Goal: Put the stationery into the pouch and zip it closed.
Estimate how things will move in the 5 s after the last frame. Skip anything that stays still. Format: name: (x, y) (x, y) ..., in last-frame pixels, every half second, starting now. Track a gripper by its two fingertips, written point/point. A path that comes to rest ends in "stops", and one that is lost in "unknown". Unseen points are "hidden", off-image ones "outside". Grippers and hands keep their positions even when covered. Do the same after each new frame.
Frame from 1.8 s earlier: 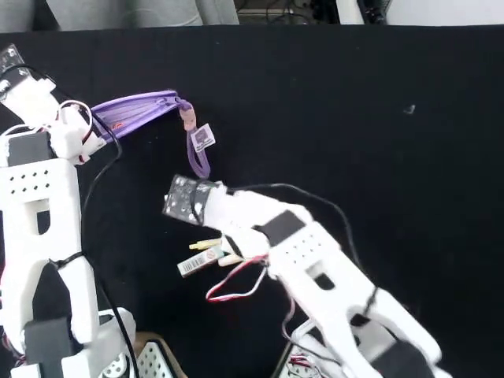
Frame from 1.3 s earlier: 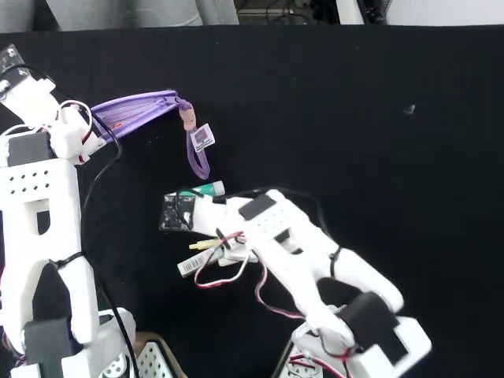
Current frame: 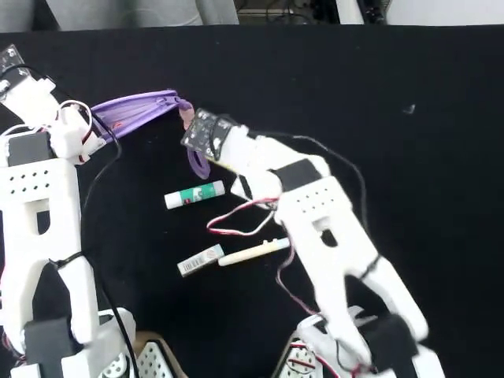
yellow pen: (240, 173) (236, 128) (207, 108) (171, 95) (139, 86) (119, 92) (115, 99) (133, 106) (167, 147) (212, 212) (230, 238)
right gripper: (229, 172)/(232, 165) (225, 123)/(231, 117) (195, 104)/(204, 97) (160, 93)/(170, 84) (128, 86)/(139, 75) (109, 95)/(120, 81) (104, 102)/(117, 85) (118, 109)/(139, 84) (145, 128)/(166, 99) (179, 156)/(195, 124) (208, 214)/(215, 184)

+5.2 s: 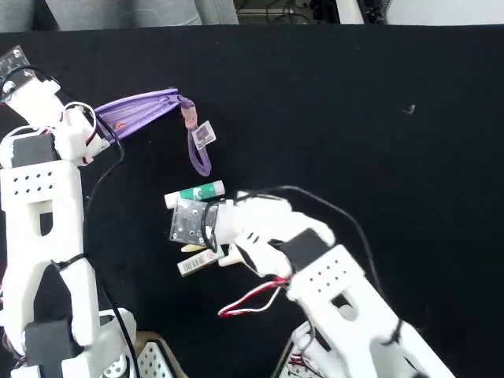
yellow pen: (230, 238) (230, 238) (232, 229) (224, 180) (200, 122) (170, 74) (125, 104) (116, 114) (131, 117) stops
right gripper: (218, 245)/(220, 217) (220, 250)/(218, 228) (220, 236)/(220, 224) (211, 183)/(214, 173) (188, 126)/(196, 113) (161, 80)/(174, 64) (117, 110)/(128, 93) (107, 119)/(119, 106) (116, 116)/(136, 89) (147, 109)/(173, 75) (208, 191)/(225, 157)

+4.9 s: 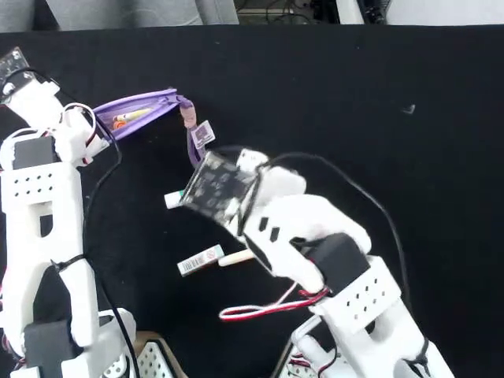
cream pen with pale cap: (270, 247) (270, 247) (270, 247) hidden hidden (245, 117) (187, 69) (148, 88) (133, 99) (136, 108) (135, 111)
right gripper: (206, 187)/(224, 151) (220, 222)/(229, 194) (235, 257)/(233, 238) (238, 240)/(237, 226) (238, 209)/(240, 200) (225, 110)/(233, 101) (164, 58)/(180, 45) (131, 80)/(148, 66) (114, 91)/(132, 73) (112, 96)/(134, 72) (117, 103)/(140, 75)

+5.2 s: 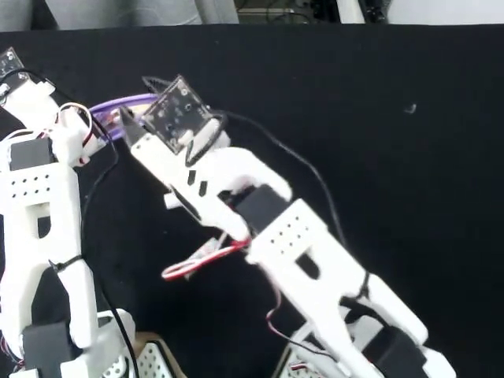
green and white glue stick: (194, 195) hidden hidden hidden hidden hidden hidden hidden (123, 86) (137, 77) (129, 85)
right gripper: (121, 106)/(143, 77) (146, 143)/(160, 113) (172, 180)/(177, 149) (193, 207)/(190, 176) (193, 193)/(192, 172) (193, 170)/(194, 154) (192, 131)/(197, 115) (150, 99)/(164, 80) (112, 96)/(131, 73) (125, 83)/(148, 67) (118, 93)/(138, 76)

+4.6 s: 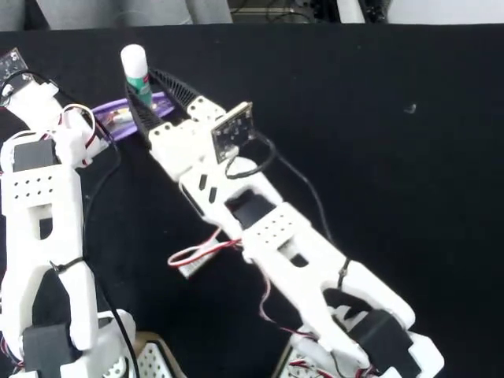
green and white glue stick: (139, 79) (127, 87) (123, 105) (121, 115) stops
right gripper: (127, 83)/(149, 68) (116, 95)/(136, 78) (115, 97)/(152, 67) (143, 92)/(195, 51) (187, 171)/(223, 112) (209, 243)/(214, 187) (213, 268)/(194, 230) (210, 266)/(195, 238) (207, 265)/(196, 246) (205, 249)/(196, 235) (196, 196)/(197, 181)

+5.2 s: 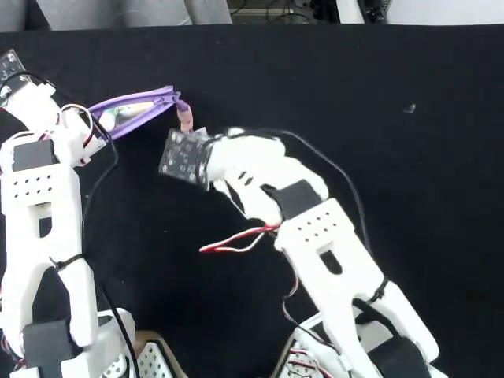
purple zipper pouch: (135, 113) (135, 113) (140, 113) (141, 110) (140, 106) (138, 104) (136, 104) (133, 110) (130, 115) (129, 118) (128, 120)
white eraser with barcode: hidden (157, 83) (143, 81) (138, 85) (139, 93) (123, 91) (112, 91) (111, 92) (110, 93) (111, 95) (112, 97)
left gripper: (97, 134)/(101, 130) (97, 134)/(101, 130) (104, 133)/(108, 129) (104, 129)/(108, 125) (101, 123)/(105, 119) (100, 120)/(104, 116) (98, 119)/(102, 115) (95, 121)/(99, 117) (92, 122)/(96, 118) (92, 125)/(96, 121) (93, 128)/(97, 124)
right gripper: (191, 168)/(197, 152) (153, 93)/(166, 73) (135, 90)/(153, 74) (128, 93)/(148, 80) (129, 100)/(150, 91) (136, 97)/(159, 83) (139, 97)/(165, 78) (139, 100)/(163, 79) (139, 103)/(162, 80) (132, 107)/(154, 83) (123, 112)/(145, 86)

